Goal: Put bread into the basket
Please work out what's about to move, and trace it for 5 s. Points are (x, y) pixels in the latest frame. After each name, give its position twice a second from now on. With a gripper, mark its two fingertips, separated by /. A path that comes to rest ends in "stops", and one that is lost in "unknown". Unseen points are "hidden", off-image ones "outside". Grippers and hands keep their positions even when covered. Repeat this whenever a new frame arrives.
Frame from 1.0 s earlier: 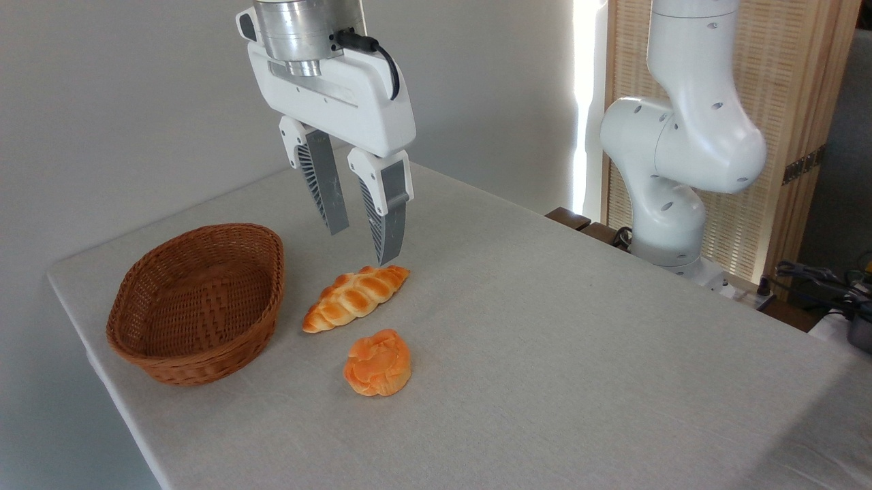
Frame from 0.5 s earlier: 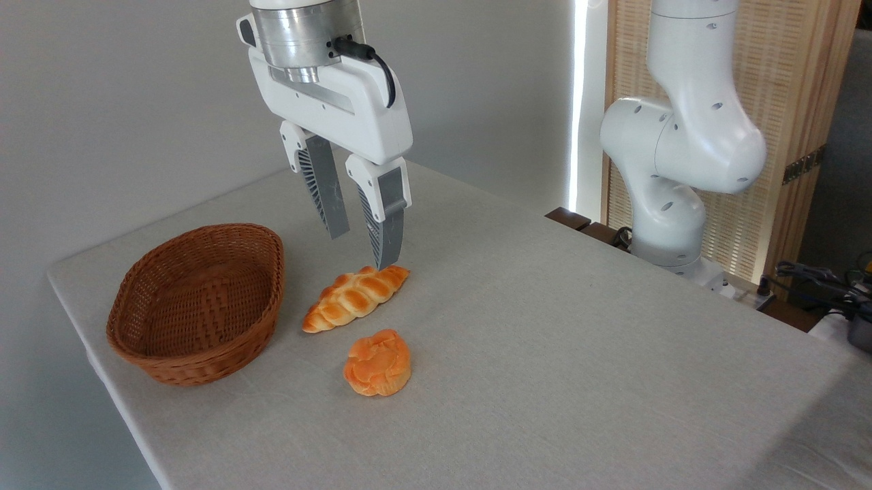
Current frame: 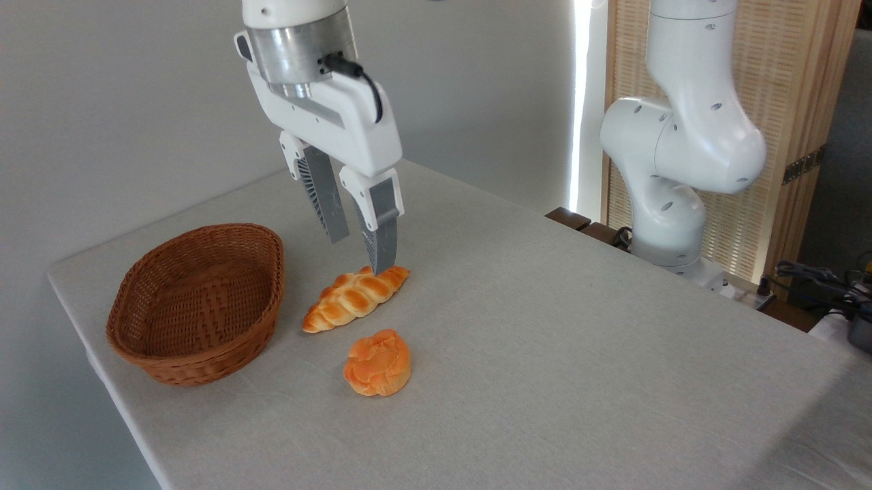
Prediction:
round orange bread bun: (377, 363) (377, 363) (377, 363) (377, 363) (351, 340) (251, 287) (197, 298) (200, 315) (201, 324) stops
white robot gripper with gray fingers: (338, 240)/(381, 272) (332, 293)/(360, 325) (349, 323)/(369, 350) (367, 353)/(377, 376) (338, 325)/(348, 346) (235, 271)/(250, 290) (180, 281)/(198, 302) (183, 292)/(200, 317) (183, 285)/(207, 315) (225, 266)/(258, 299) (297, 240)/(338, 273)

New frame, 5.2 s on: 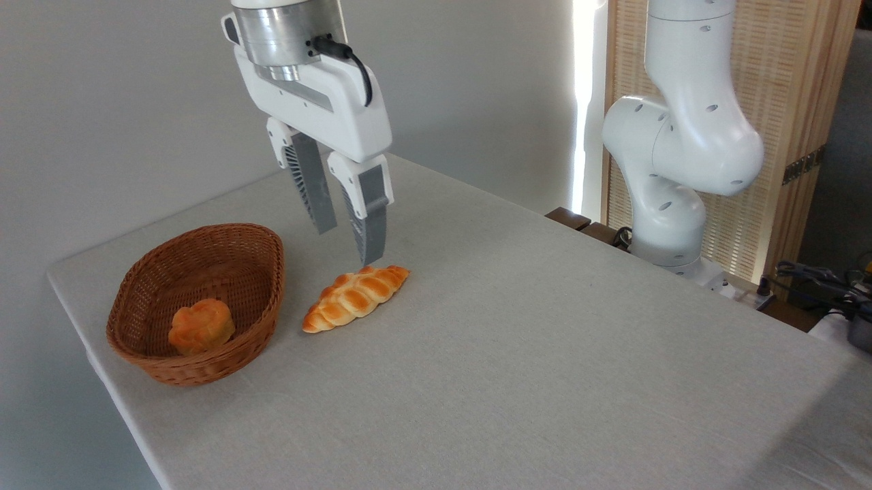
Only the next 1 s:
white robot gripper with gray fingers: (326, 230)/(371, 263) (342, 231)/(390, 261) (341, 233)/(390, 263)

